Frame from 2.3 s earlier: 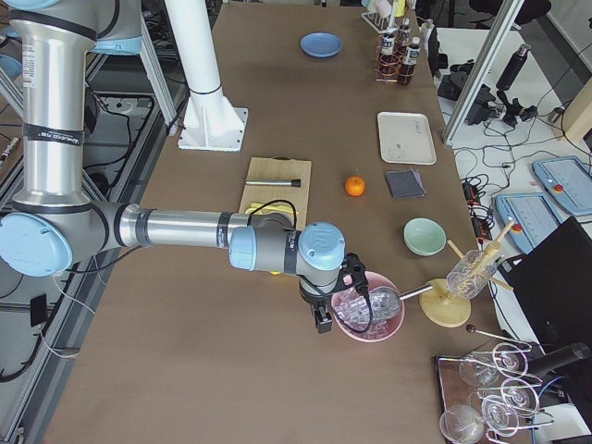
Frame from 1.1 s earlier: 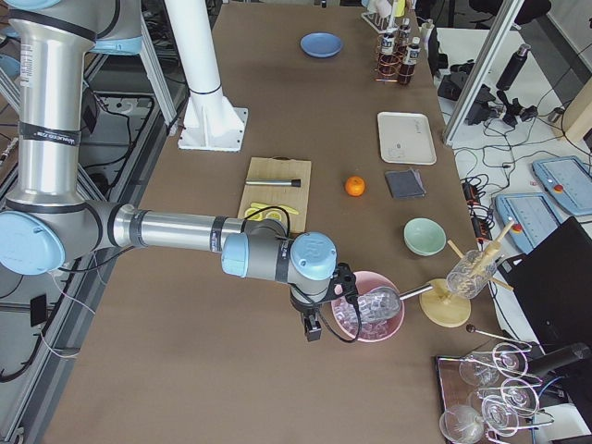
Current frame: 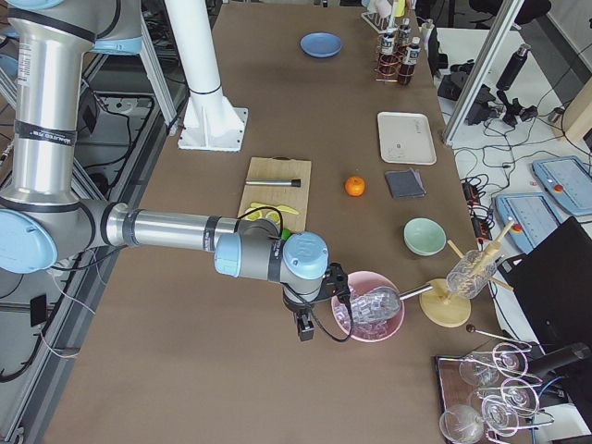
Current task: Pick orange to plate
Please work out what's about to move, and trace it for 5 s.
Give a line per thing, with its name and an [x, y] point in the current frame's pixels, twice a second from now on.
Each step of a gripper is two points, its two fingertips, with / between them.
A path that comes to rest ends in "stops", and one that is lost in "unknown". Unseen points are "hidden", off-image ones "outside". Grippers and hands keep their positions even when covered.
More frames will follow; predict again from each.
blue plate: [321, 44] [321, 44] [321, 44] [321, 44] [321, 44] [321, 44] [325, 47] [333, 51] [325, 78] [316, 108] [312, 122]
robot's left gripper: [328, 2]/[325, 9] [329, 2]/[326, 9] [328, 4]/[326, 11] [332, 20]/[329, 27] [333, 31]/[330, 38] [332, 36]/[331, 38] [331, 38]/[331, 38] [333, 41]/[333, 41] [323, 68]/[323, 68] [311, 102]/[311, 102] [307, 112]/[307, 112]
robot's right gripper: [293, 299]/[302, 332] [293, 300]/[302, 333] [292, 301]/[301, 334] [294, 299]/[303, 332] [294, 297]/[303, 330] [294, 295]/[303, 328] [297, 291]/[307, 324] [323, 259]/[333, 290] [340, 199]/[346, 226] [341, 170]/[347, 192] [345, 166]/[349, 186]

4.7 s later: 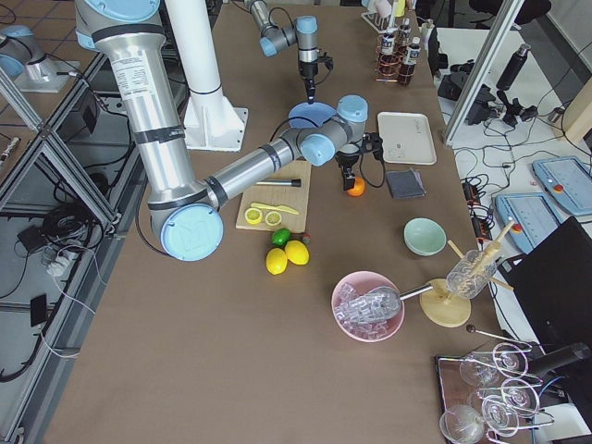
blue plate: [313, 117] [312, 125] [311, 130] stops
orange: [354, 186] [354, 186] [354, 186] [354, 186] [342, 168] [323, 139] [314, 132] [307, 129] stops
robot's left gripper: [309, 106]/[309, 107] [307, 113]/[307, 114] [305, 111]/[307, 116] [305, 107]/[308, 115] [305, 107]/[308, 115] [312, 100]/[315, 107] [320, 92]/[321, 99] [320, 92]/[322, 99] [320, 92]/[321, 100] [320, 92]/[322, 99] [325, 74]/[326, 82]
robot's right gripper: [341, 168]/[346, 188] [348, 168]/[353, 187] [356, 176]/[361, 195] [352, 180]/[357, 195] [353, 166]/[357, 180] [324, 134]/[325, 147] [307, 123]/[307, 136] [308, 125]/[307, 138] [309, 128]/[308, 141] [314, 122]/[314, 138] [330, 137]/[330, 156]

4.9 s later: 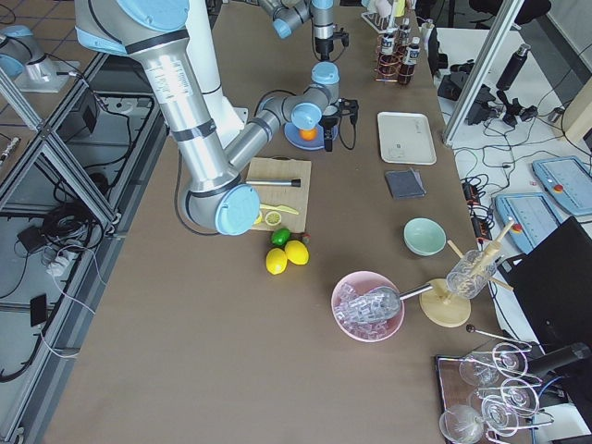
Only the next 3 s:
robot's left gripper: [324, 77]/[326, 85] [333, 45]/[332, 54] [335, 14]/[332, 22] [330, 7]/[327, 15] stops
robot's right gripper: [329, 132]/[329, 150] [328, 197]/[334, 220] [318, 271]/[328, 300] [315, 294]/[324, 326] stops

